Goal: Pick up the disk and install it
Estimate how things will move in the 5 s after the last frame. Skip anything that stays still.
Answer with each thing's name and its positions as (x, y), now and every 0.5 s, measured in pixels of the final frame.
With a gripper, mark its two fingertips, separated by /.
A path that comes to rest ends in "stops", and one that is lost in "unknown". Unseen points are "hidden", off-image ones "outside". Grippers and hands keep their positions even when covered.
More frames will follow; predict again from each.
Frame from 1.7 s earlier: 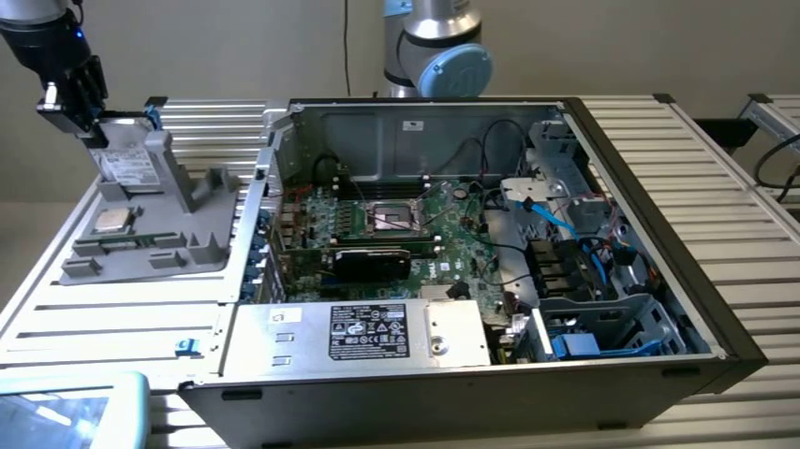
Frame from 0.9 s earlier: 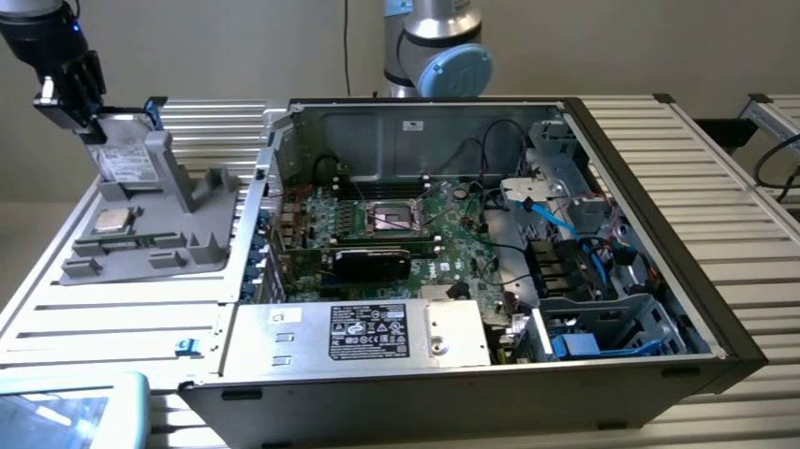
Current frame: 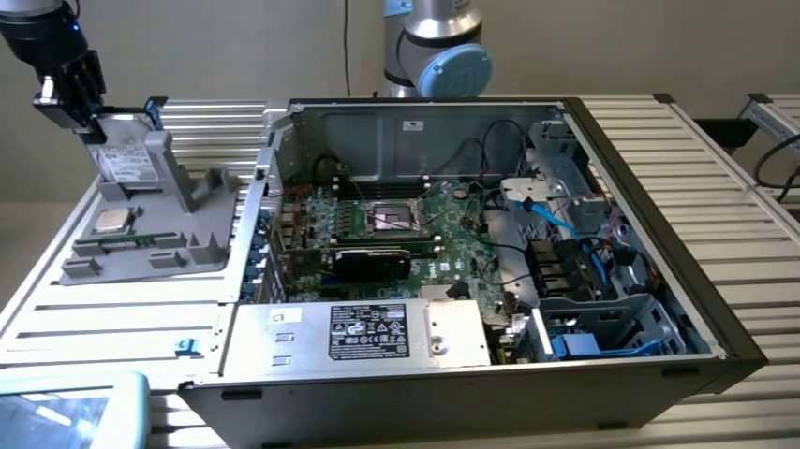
hard disk in blue caddy: (132, 152) (130, 149) (128, 146) (125, 141) (124, 140) (122, 136) (118, 130) (114, 123) (109, 114) (103, 102) (99, 88)
gripper: (105, 132)/(99, 144) (104, 130)/(98, 142) (102, 127)/(96, 139) (100, 123)/(93, 135) (99, 120)/(92, 132) (97, 118)/(90, 129) (94, 112)/(87, 124) (89, 105)/(82, 116) (83, 94)/(76, 106) (77, 83)/(69, 94) (70, 67)/(62, 78)

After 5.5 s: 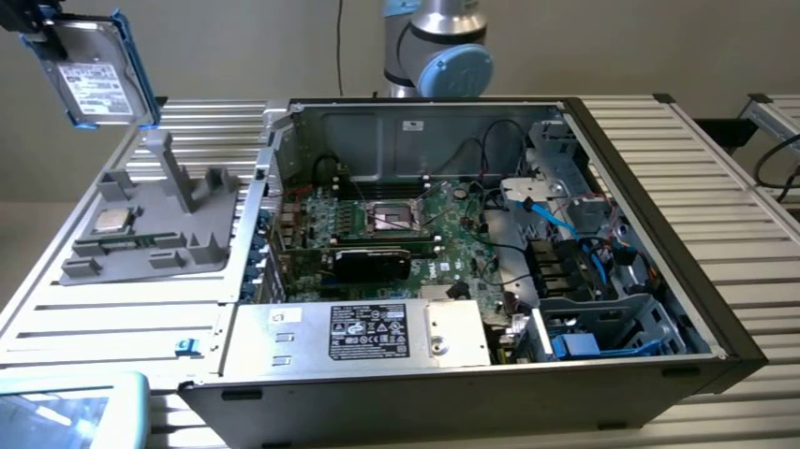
hard disk in blue caddy: (96, 72) (99, 62) (103, 52) (110, 44) (123, 40) (138, 36) (153, 31) (167, 27) (182, 23) (196, 21) (208, 19)
gripper: (67, 51)/(58, 63) (67, 38)/(58, 49) (69, 25)/(60, 36) (76, 16)/(68, 27) (90, 11)/(82, 21) (105, 6)/(97, 17) (120, 0)/(112, 10) outside/(127, 4) outside outside outside

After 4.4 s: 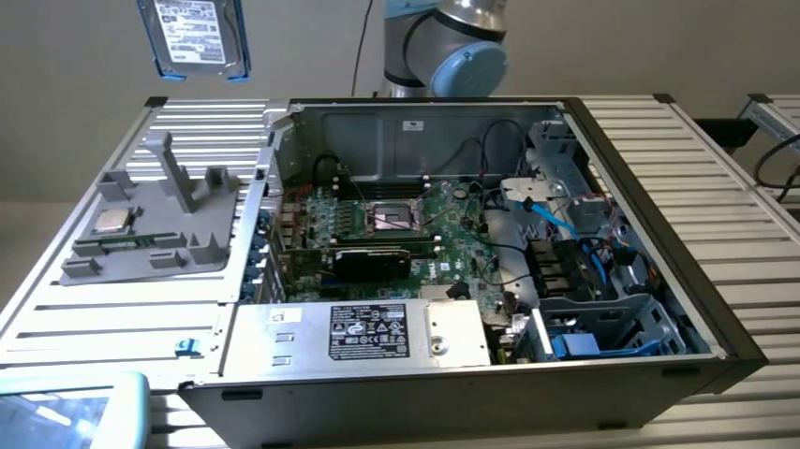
hard disk in blue caddy: (194, 21) (205, 20) (213, 20) (215, 22) (216, 24) (229, 26) (242, 29) (256, 32) (269, 34) (283, 38) (296, 42)
gripper: outside outside outside outside outside outside/(187, 2) outside/(203, 4) outside/(222, 6) outside/(235, 8) outside/(250, 11) (267, 2)/(265, 14)

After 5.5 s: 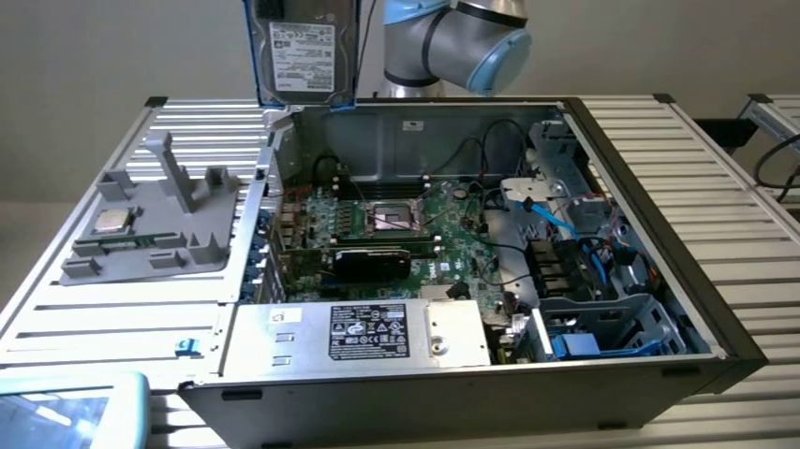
hard disk in blue caddy: (304, 46) (317, 51) (331, 55) (347, 59) (361, 63) (374, 66) (388, 69) (404, 72) (418, 74) (430, 77) (440, 80)
gripper: (274, 7)/(273, 19) (285, 11)/(284, 24) (299, 15)/(299, 28) (315, 18)/(315, 31) (330, 21)/(331, 35) (342, 25)/(344, 39) (357, 28)/(359, 42) (374, 30)/(377, 45) (385, 32)/(389, 46) (397, 35)/(402, 49) (406, 37)/(411, 51)

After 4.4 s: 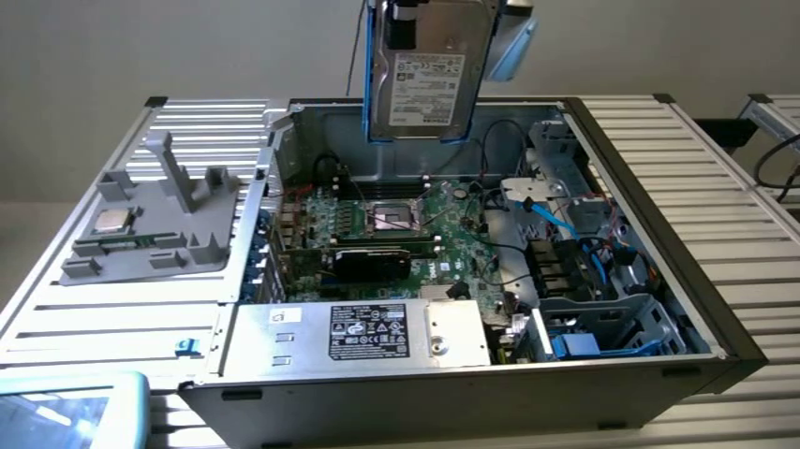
hard disk in blue caddy: (428, 76) (438, 79) (448, 82) (458, 85) (462, 86) (462, 86) (476, 88) (489, 89) (501, 90) (514, 92) (526, 94)
gripper: (394, 34)/(399, 48) (404, 37)/(409, 51) (413, 40)/(419, 54) (424, 44)/(430, 59) (428, 45)/(434, 60) (428, 45)/(435, 60) (437, 46)/(444, 61) (453, 49)/(461, 64) (464, 50)/(473, 65) (477, 51)/(486, 66) (490, 53)/(501, 68)

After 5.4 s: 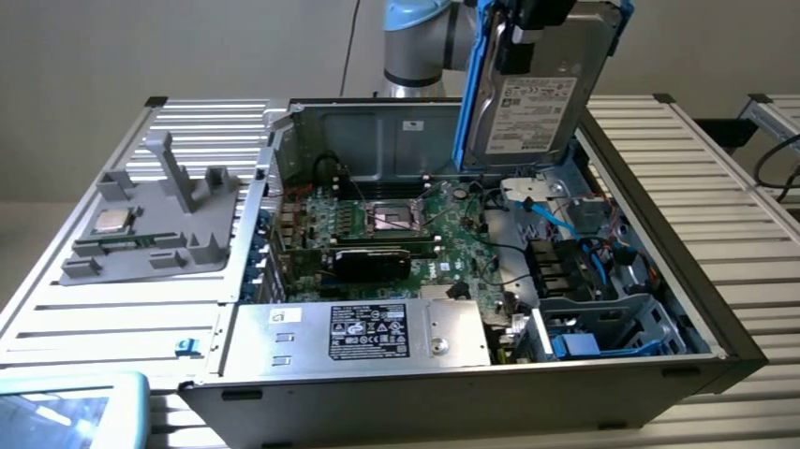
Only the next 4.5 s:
hard disk in blue caddy: (535, 97) (543, 101) (552, 101) (566, 96) (580, 94) (593, 97) (603, 101) (621, 107) (641, 113) (660, 120)
gripper: (498, 56)/(510, 71) (506, 60)/(518, 76) (515, 59)/(528, 76) (529, 50)/(544, 67) (545, 46)/(560, 63) (555, 49)/(572, 66) (566, 53)/(584, 72) (582, 57)/(602, 77) (604, 62)/(626, 82) (621, 67)/(646, 88)

